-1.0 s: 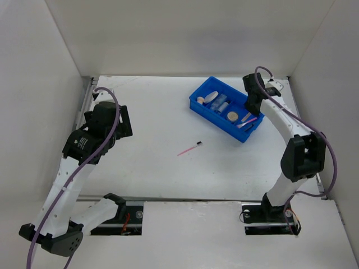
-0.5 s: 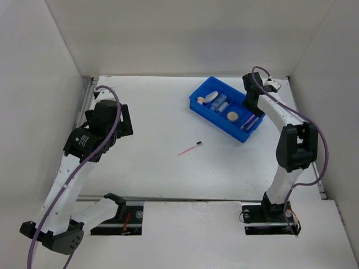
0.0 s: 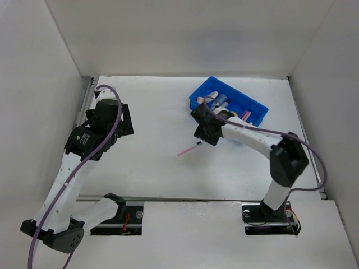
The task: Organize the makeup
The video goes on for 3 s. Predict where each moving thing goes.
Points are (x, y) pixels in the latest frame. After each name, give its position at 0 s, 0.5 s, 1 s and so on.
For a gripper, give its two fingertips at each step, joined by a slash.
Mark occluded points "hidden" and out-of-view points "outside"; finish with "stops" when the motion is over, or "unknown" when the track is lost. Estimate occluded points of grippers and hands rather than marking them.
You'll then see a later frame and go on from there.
thin pink eyebrow comb brush: (190, 149) (188, 148) (188, 148) (191, 147) (206, 130) (245, 114) (242, 118)
robot's right gripper: (200, 137)/(209, 141) (189, 147)/(196, 151) (187, 146)/(193, 149) (192, 146)/(192, 146) (209, 127)/(209, 127) (253, 111)/(253, 111) (251, 99)/(266, 110)

